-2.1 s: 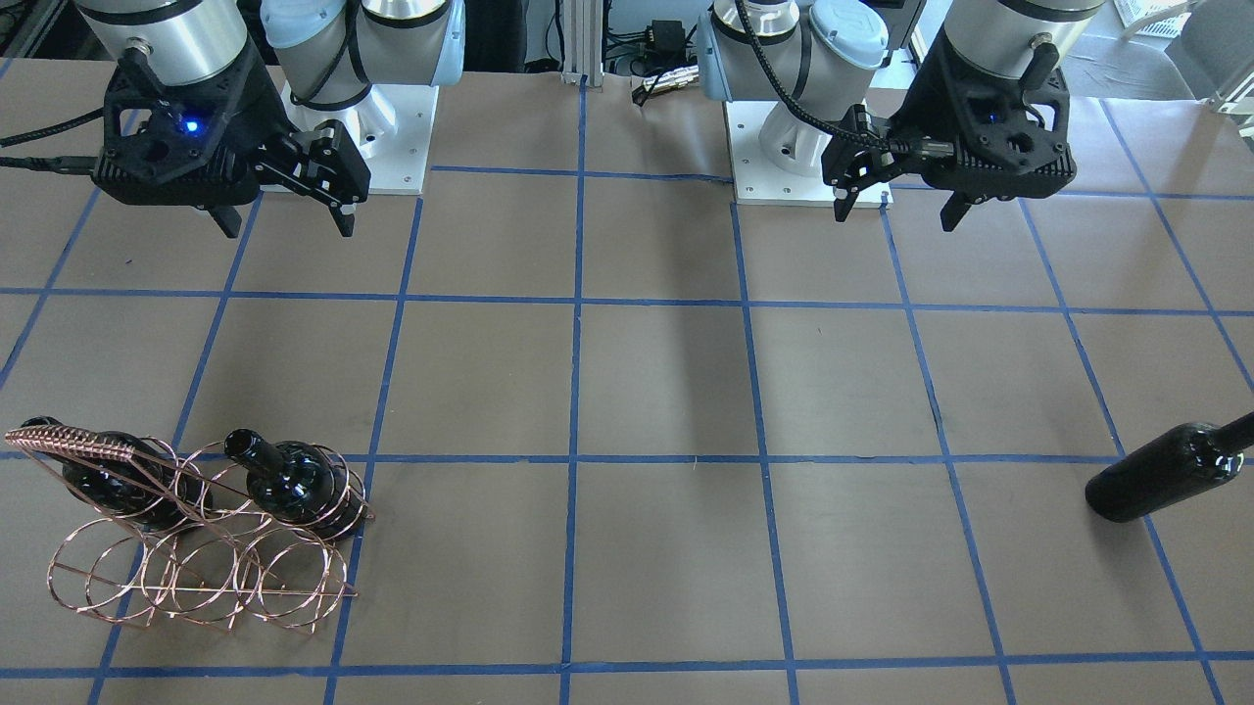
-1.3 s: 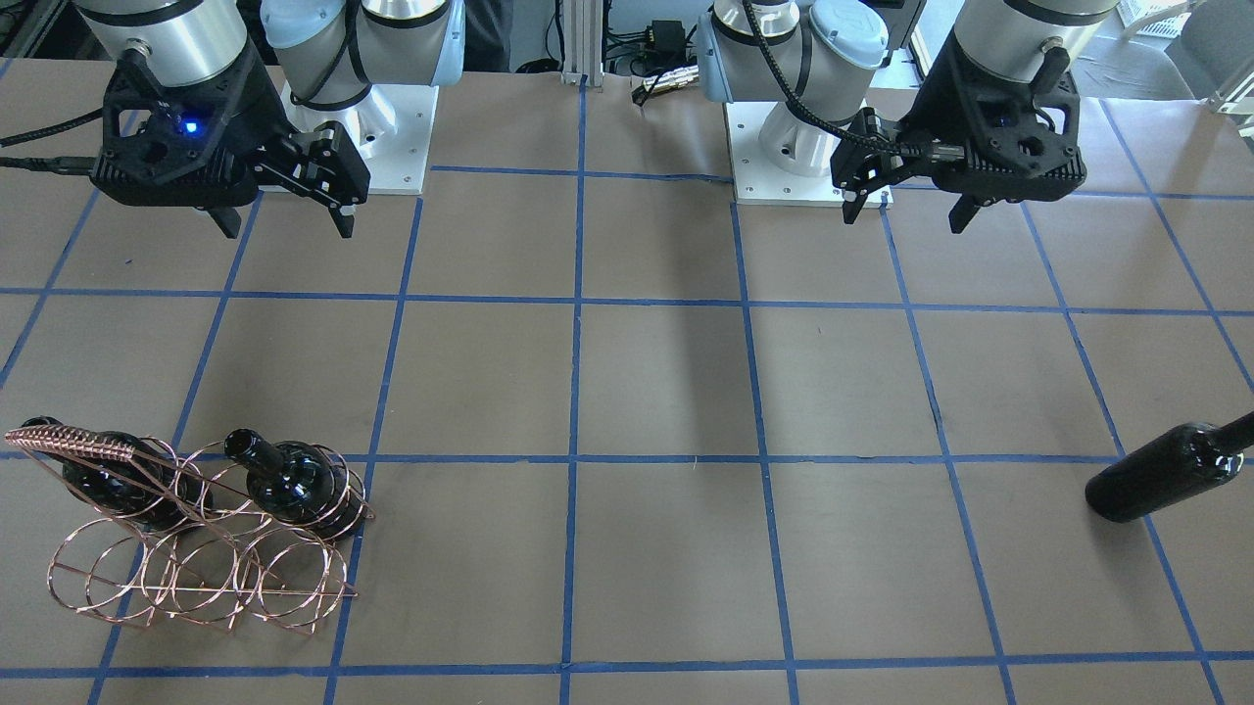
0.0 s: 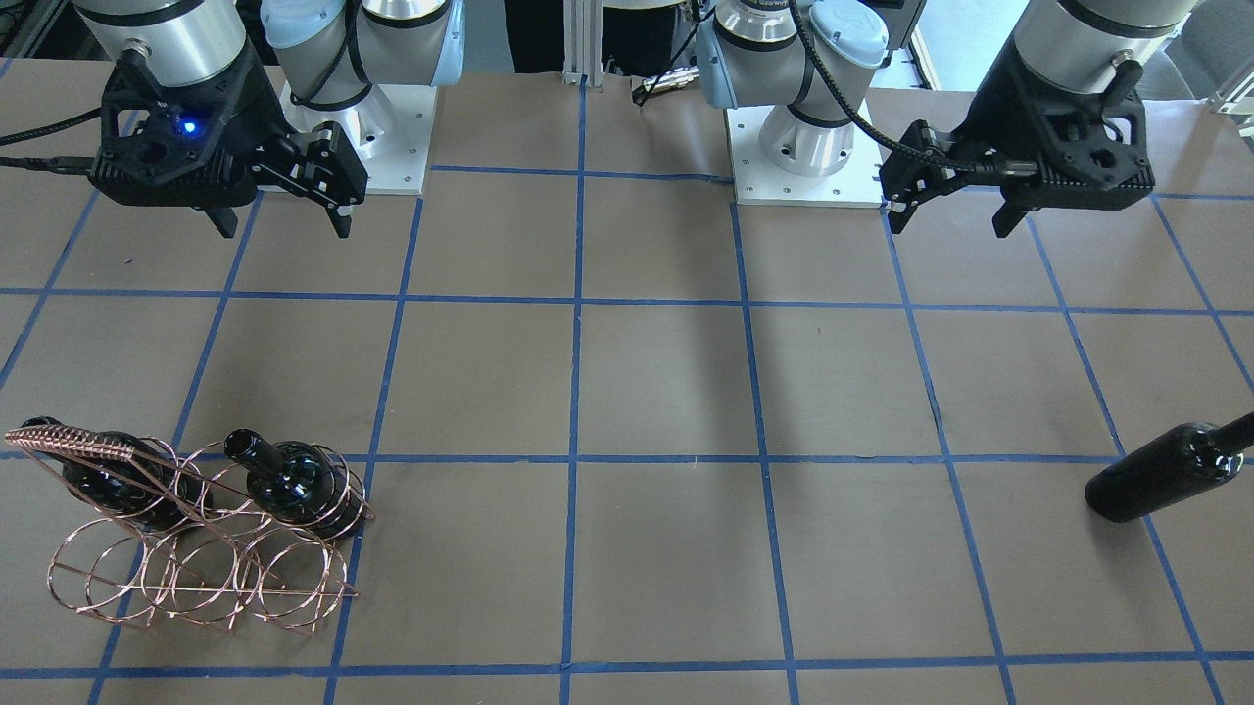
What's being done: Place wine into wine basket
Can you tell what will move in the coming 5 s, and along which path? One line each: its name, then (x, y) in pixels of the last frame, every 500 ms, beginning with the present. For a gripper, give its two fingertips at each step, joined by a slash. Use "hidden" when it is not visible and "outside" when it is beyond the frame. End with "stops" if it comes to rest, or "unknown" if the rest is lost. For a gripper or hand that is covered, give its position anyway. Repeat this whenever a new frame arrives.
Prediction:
dark wine bottle: (1170, 470) (1170, 470) (1170, 470) (1170, 470) (1170, 470) (1170, 470) (1170, 470) (1169, 468) (1167, 467) (1161, 473) (1057, 484)
robot's left gripper: (992, 230)/(897, 227) (1104, 244)/(1018, 251) outside/(1171, 315) outside outside/(1230, 439) outside/(1213, 449) outside/(1212, 445) (1252, 441)/(1210, 441) (1233, 436)/(1207, 436) (1231, 435)/(1203, 436) (1126, 444)/(1097, 447)

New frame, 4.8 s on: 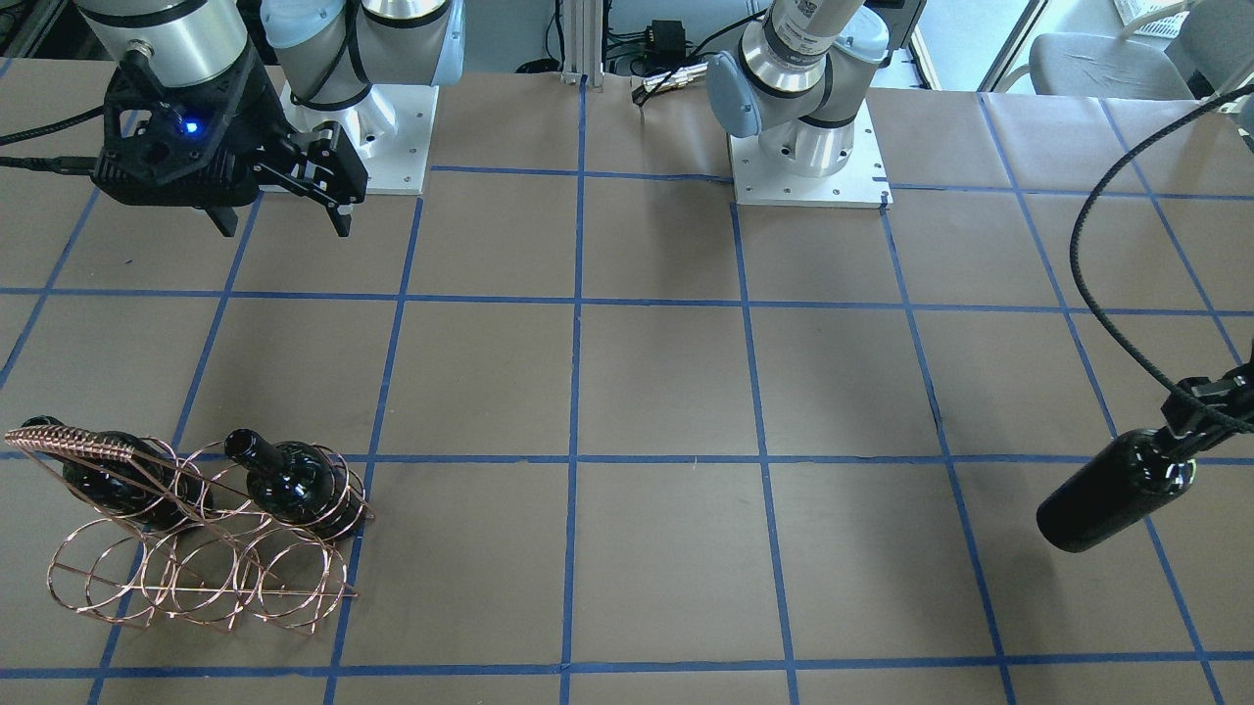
dark wine bottle: (1121, 488) (986, 472) (850, 412) (786, 368) (748, 330) (745, 320) (740, 309) (735, 300) stops
robot's left gripper: (1195, 442)/(1166, 444) (1041, 429)/(1012, 433) (885, 367)/(857, 370) (795, 316)/(768, 319) (779, 291)/(753, 294) (773, 278)/(747, 280) (770, 273)/(744, 276) (770, 270)/(743, 273) (804, 257)/(732, 263) (878, 235)/(796, 246) (1042, 263)/(956, 275)
robot's right gripper: (342, 228)/(236, 226) (342, 228)/(236, 226) (344, 229)/(238, 227) (344, 229)/(238, 227) (343, 229)/(238, 227) (344, 229)/(238, 227) (343, 227)/(237, 225) (343, 226)/(237, 224) (343, 226)/(237, 224) (352, 233)/(247, 226) (460, 246)/(355, 234)

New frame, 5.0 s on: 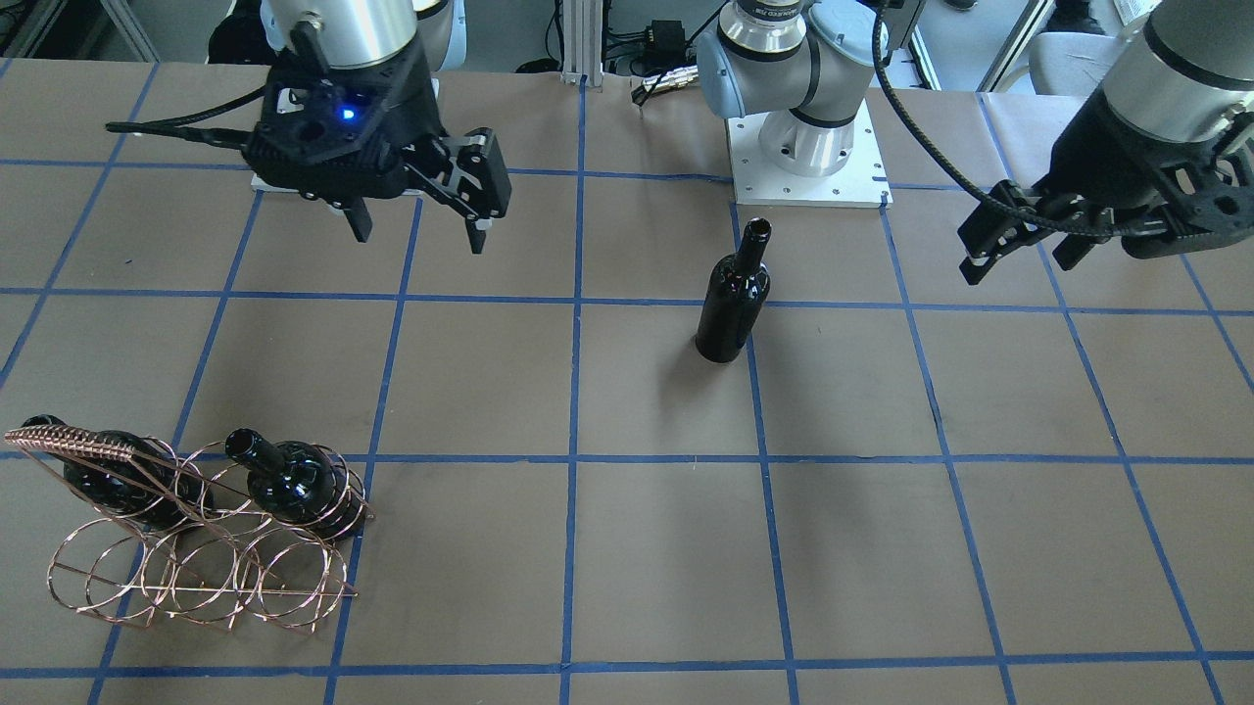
dark wine bottle: (735, 300) (735, 300) (735, 300) (735, 300) (735, 300) (735, 300) (729, 297) (715, 290) (647, 268) (469, 251) (285, 238)
robot's left gripper: (1051, 265)/(966, 277) (1123, 265)/(1041, 286) (1139, 241)/(1054, 264) (1124, 229)/(1039, 250) (1119, 227)/(1034, 248) stops
robot's right gripper: (475, 247)/(370, 235) (652, 260)/(554, 244) (804, 267)/(718, 252) (817, 257)/(737, 249) (802, 249)/(730, 242) (789, 247)/(732, 242) (770, 249)/(741, 246) (757, 239)/(731, 236) (676, 212)/(646, 208) (492, 146)/(457, 143) (275, 150)/(234, 151)

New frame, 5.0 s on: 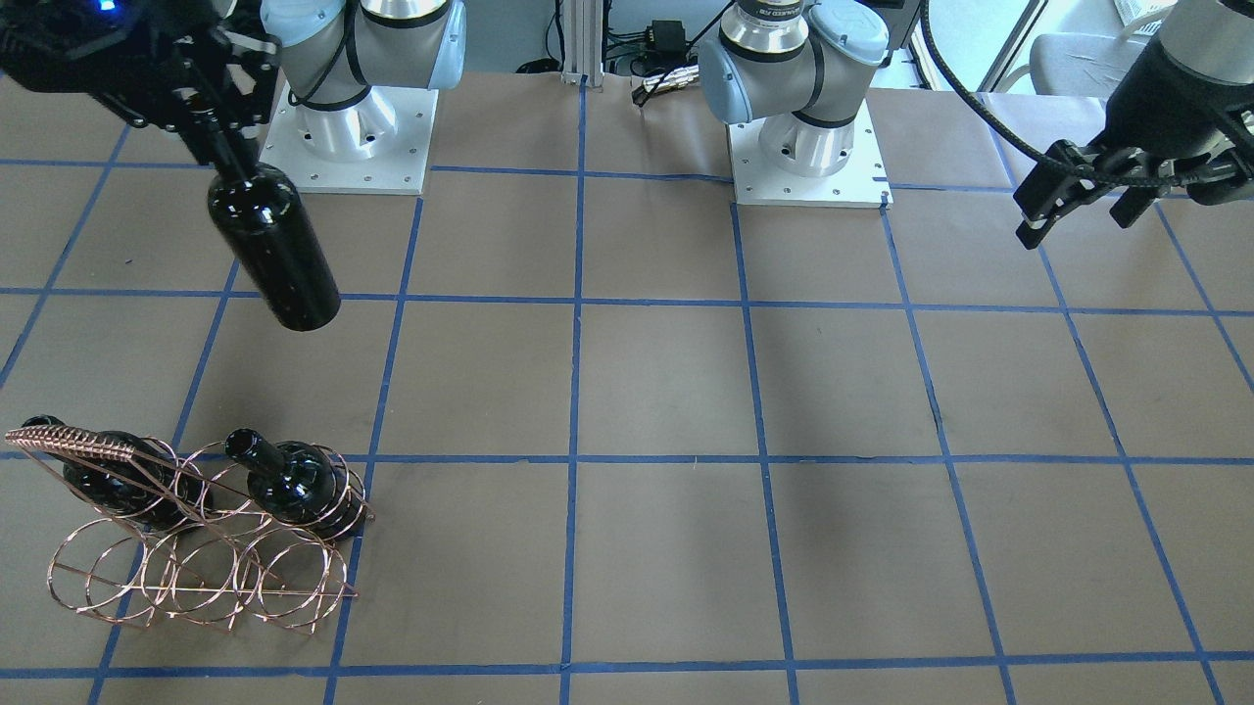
dark wine bottle: (268, 237) (221, 308) (174, 380) (155, 422) (168, 434) (190, 454) (207, 467) stops
robot's left gripper: (1111, 223)/(1025, 242) (1050, 235)/(957, 244) (992, 233)/(896, 234) (962, 235)/(865, 232) (952, 234)/(855, 229) (955, 232)/(857, 228) (955, 232)/(857, 228) (954, 232)/(856, 228) (952, 232)/(855, 227) stops
robot's right gripper: (256, 154)/(215, 155) (108, 250)/(62, 253) (96, 336)/(50, 339) (106, 352)/(62, 356) (122, 368)/(80, 372) (144, 397)/(104, 401) (163, 422)/(126, 427) (174, 411)/(103, 419) (210, 290)/(91, 297) (278, 197)/(160, 197) (334, 182)/(222, 178)

